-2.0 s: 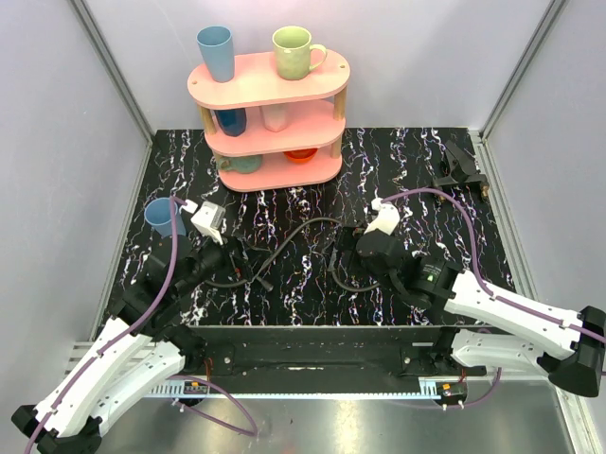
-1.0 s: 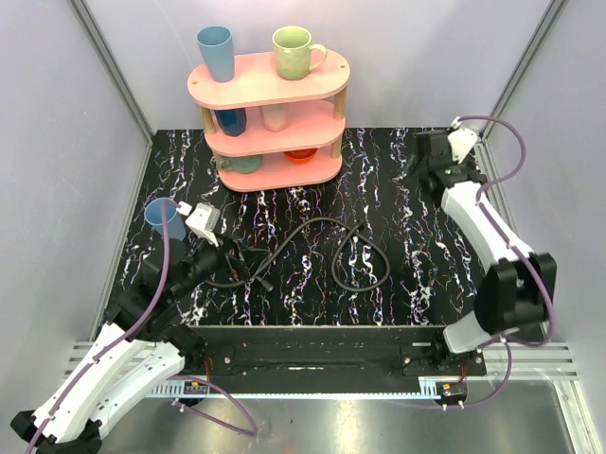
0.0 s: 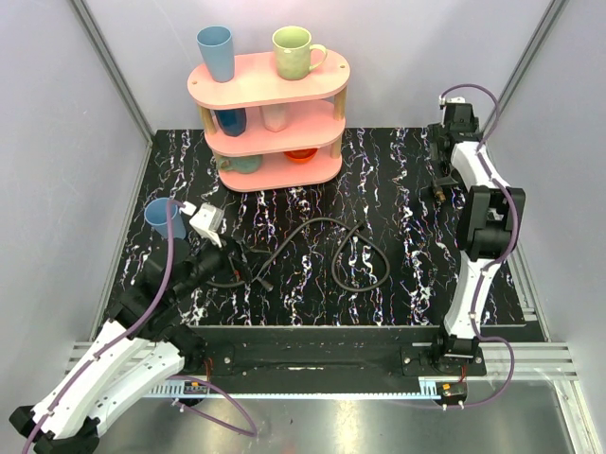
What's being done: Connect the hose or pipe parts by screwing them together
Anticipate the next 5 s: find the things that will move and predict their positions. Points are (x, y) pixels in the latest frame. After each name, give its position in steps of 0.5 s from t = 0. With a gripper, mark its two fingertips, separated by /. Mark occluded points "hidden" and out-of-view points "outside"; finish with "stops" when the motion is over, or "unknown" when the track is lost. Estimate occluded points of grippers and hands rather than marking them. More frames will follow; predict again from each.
dark metal faucet with brass fittings: (461, 171) (455, 165) (396, 192) (342, 216) (301, 236) (273, 235) (259, 229) stops
dark flexible hose: (305, 255) (305, 255) (305, 255) (304, 257) (299, 269) (297, 273) stops
left gripper: (270, 253)/(255, 278) (271, 252)/(256, 277) (271, 252)/(256, 275) (269, 251)/(257, 273) (265, 249)/(258, 269) (261, 250)/(255, 270) (251, 253)/(246, 274) (247, 253)/(242, 275) (240, 253)/(232, 276) (232, 253)/(223, 277) (232, 253)/(223, 277)
right gripper: (435, 155)/(452, 163) (439, 159)/(453, 165) (386, 186)/(395, 195) (335, 210)/(343, 221) (298, 229)/(306, 241) (269, 230)/(276, 241) (250, 233)/(257, 244) (249, 233)/(257, 245) (257, 234)/(262, 255) (266, 261)/(271, 283) (264, 264)/(269, 282)

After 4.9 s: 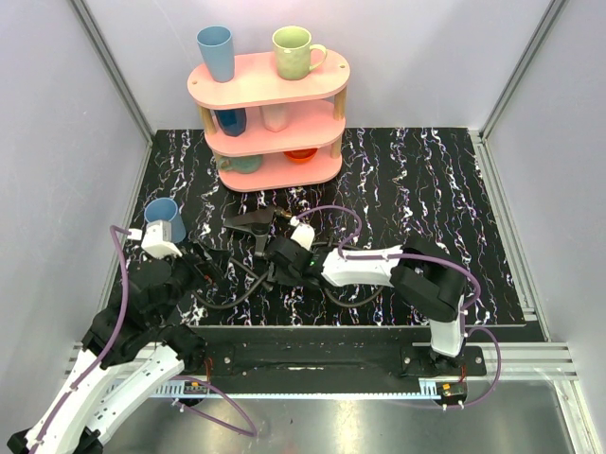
dark flexible hose: (296, 273) (296, 273) (296, 273) (296, 273) (299, 274) (314, 259) (369, 251) (389, 249) (397, 247) (402, 246) (402, 245)
right gripper: (264, 264)/(270, 283) (260, 262)/(266, 280) (258, 262)/(264, 279) (259, 265)/(266, 278) (266, 269)/(272, 279) (339, 212)/(343, 221) (407, 221)/(413, 231) (420, 215)/(424, 232) (381, 200)/(381, 226) (335, 197)/(336, 222) (320, 203)/(325, 217)

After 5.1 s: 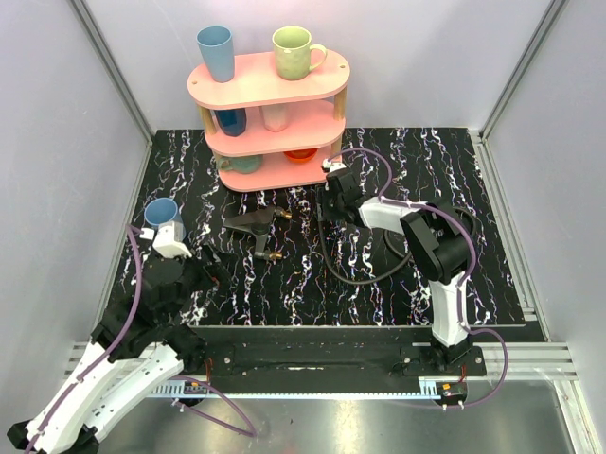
dark flexible hose: (402, 245) (402, 252) (394, 251) stops
left gripper: (237, 255)/(229, 280) (247, 252)/(238, 272) (269, 240)/(259, 258) (295, 239)/(283, 254) (300, 243)/(287, 256) (298, 249)/(288, 259) (296, 250)/(287, 259) (293, 248)/(284, 259) (292, 250)/(283, 259) stops
right gripper: (317, 205)/(324, 216) (318, 227)/(325, 233) (300, 237)/(300, 245) (294, 251)/(296, 260) (292, 253)/(294, 262) (291, 257)/(295, 269) (296, 257)/(296, 271) (293, 251)/(292, 269) (285, 248)/(285, 264) (286, 252)/(285, 264) (287, 257)/(287, 265)

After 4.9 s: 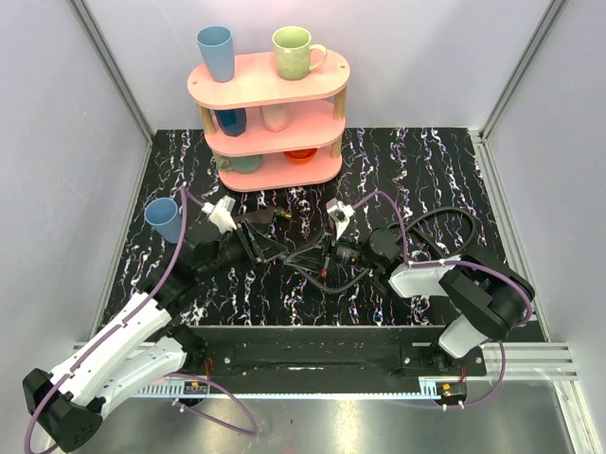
dark flexible hose: (390, 252) (390, 253) (390, 253) (390, 253) (390, 253) (392, 253) (398, 252) (404, 253) stops
left gripper: (288, 250)/(282, 258) (289, 251)/(283, 259) (288, 253)/(283, 259) (287, 253)/(282, 258) (287, 253)/(282, 258) (282, 240)/(271, 252) (274, 222)/(264, 238) (281, 231)/(266, 244) (281, 248)/(265, 253) (278, 248)/(262, 253) (272, 216)/(260, 233)
right gripper: (287, 256)/(287, 265) (289, 259)/(289, 267) (289, 259)/(289, 267) (286, 251)/(286, 263) (286, 254)/(286, 263) (293, 252)/(294, 260) (313, 245)/(314, 252) (326, 247)/(326, 254) stops

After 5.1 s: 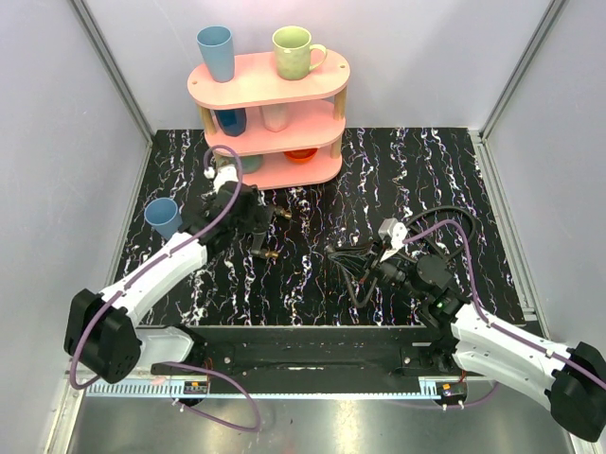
dark metal faucet with brass fittings: (257, 228) (257, 229) (258, 232) (249, 254) (247, 257) (247, 257) (247, 257) (242, 253) (244, 262) stops
dark flexible hose: (404, 253) (404, 253) (404, 253) (404, 253) (404, 253) (404, 253) (404, 253) (398, 247) (396, 241) stops
left gripper: (271, 212)/(259, 230) (273, 208)/(257, 216) (278, 214)/(262, 220) (268, 234)/(252, 238) (269, 237)/(251, 239) (269, 241)/(251, 242) (265, 240)/(250, 241) (259, 230)/(245, 231) (261, 241)/(249, 242) stops
right gripper: (329, 250)/(329, 256) (330, 250)/(330, 257) (331, 251)/(331, 257) (329, 251)/(329, 258) (329, 251)/(329, 257) (329, 250)/(329, 256) (326, 245)/(326, 252) (309, 226)/(309, 234) (298, 233)/(299, 241) (291, 237)/(292, 245) (286, 239)/(286, 247)

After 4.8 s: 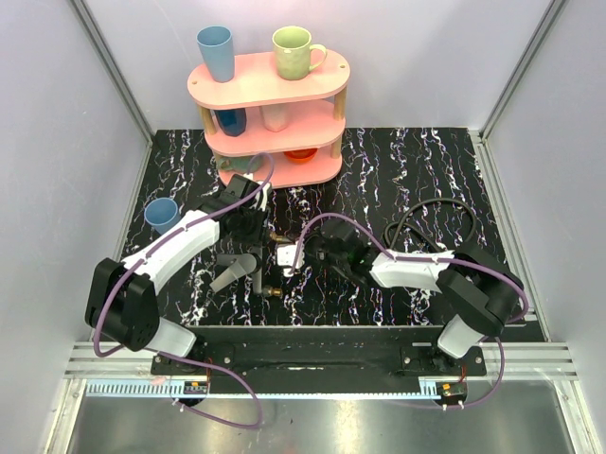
dark metal faucet with brass fittings: (245, 266) (245, 266) (244, 266) (243, 270) (242, 270) (242, 269) (245, 265) (249, 265) (255, 268) (259, 273) (258, 274)
right gripper: (288, 238)/(288, 247) (285, 239)/(285, 248) (281, 239)/(281, 247) (280, 242)/(280, 249) (287, 245)/(288, 253) (287, 243)/(288, 251) (284, 234)/(285, 242) (286, 233)/(287, 240) (288, 229)/(291, 236) (292, 220)/(296, 226) (295, 235)/(297, 244)

